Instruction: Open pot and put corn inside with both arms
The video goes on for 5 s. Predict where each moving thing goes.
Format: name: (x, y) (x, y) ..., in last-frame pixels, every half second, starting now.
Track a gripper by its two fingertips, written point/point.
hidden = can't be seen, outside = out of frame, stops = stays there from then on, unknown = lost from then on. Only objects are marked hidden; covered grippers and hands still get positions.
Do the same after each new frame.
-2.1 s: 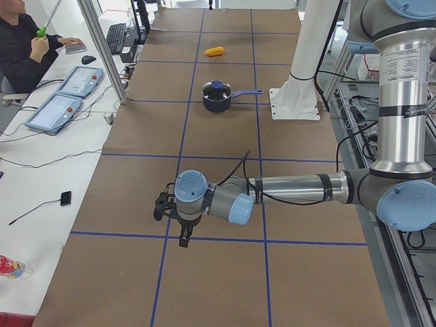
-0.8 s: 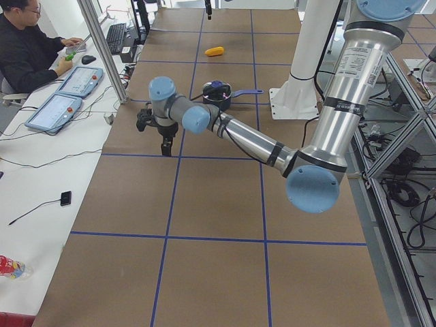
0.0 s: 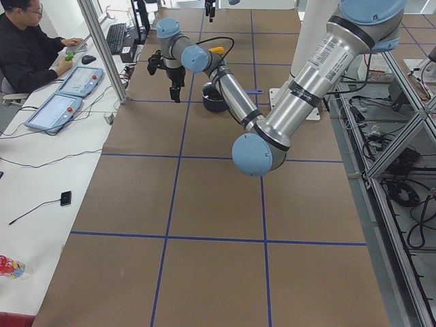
robot's left gripper: (178, 102)/(182, 88) (194, 92)/(197, 79) (204, 89)/(207, 76) (209, 85)/(213, 74) (215, 83)/(218, 72) stops
robot's right gripper: (212, 22)/(208, 16) (213, 25)/(209, 20) (214, 33)/(210, 27) (213, 39)/(210, 33) (214, 44)/(210, 37) (216, 48)/(212, 41) (217, 50)/(213, 44) (218, 53)/(213, 47) (218, 54)/(214, 49) stops

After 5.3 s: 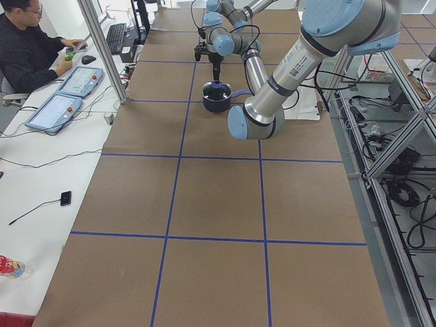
glass lid with blue knob: (217, 89) (217, 89) (217, 89) (217, 89) (217, 89) (217, 89) (217, 89) (217, 89) (213, 89) (206, 90) (199, 101)
robot's left gripper: (217, 84)/(218, 72) (215, 84)/(216, 73) (215, 86)/(217, 75) (215, 87)/(217, 76) (216, 89)/(218, 79) (217, 90)/(218, 81) (218, 91)/(219, 83) (218, 90)/(219, 83) (216, 87)/(218, 80) (208, 87)/(210, 79) (199, 99)/(202, 91)
robot's right gripper: (217, 53)/(215, 51) (214, 53)/(212, 50) (210, 54)/(208, 51) (209, 54)/(206, 51) (209, 54)/(206, 51) (209, 54)/(206, 51) (209, 54)/(206, 51) (209, 54)/(206, 52) (207, 55)/(205, 52) (204, 56)/(202, 53) (205, 62)/(203, 60)

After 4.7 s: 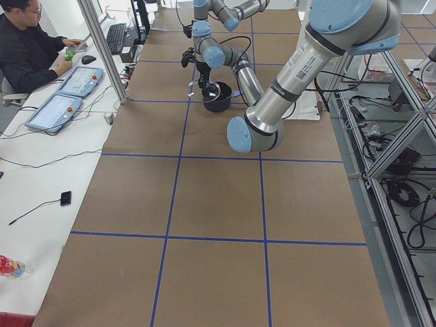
glass lid with blue knob: (204, 91) (196, 109) (190, 127) (191, 147) (193, 168) (196, 179) (200, 183) (203, 188) stops
yellow corn cob: hidden hidden (213, 71) (216, 82) (218, 93) (219, 97) stops
robot's left gripper: (204, 91)/(207, 83) (195, 105)/(200, 97) (188, 127)/(194, 119) (185, 151)/(193, 143) (190, 172)/(198, 163) (196, 182)/(203, 172) (202, 188)/(209, 178) (203, 189)/(209, 179) (201, 190)/(209, 178) (190, 185)/(200, 169) (172, 189)/(181, 170)
robot's right gripper: (204, 58)/(202, 55) (208, 67)/(206, 64) (215, 74)/(213, 72) (219, 79)/(216, 76) (220, 80)/(216, 77) (221, 80)/(213, 75) (219, 78)/(211, 73) (216, 77)/(209, 71) (216, 76)/(208, 71) (211, 73)/(204, 67) (202, 64)/(196, 58)

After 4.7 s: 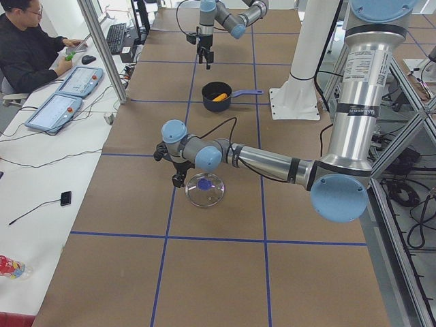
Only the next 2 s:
robot's left gripper: (181, 185)/(191, 168) (168, 193)/(178, 174) (165, 204)/(176, 183) (166, 209)/(176, 188) (172, 222)/(181, 200)
robot's right gripper: (207, 69)/(200, 64) (199, 58)/(194, 52) (196, 34)/(192, 26) (201, 14)/(200, 7) (208, 5)/outside

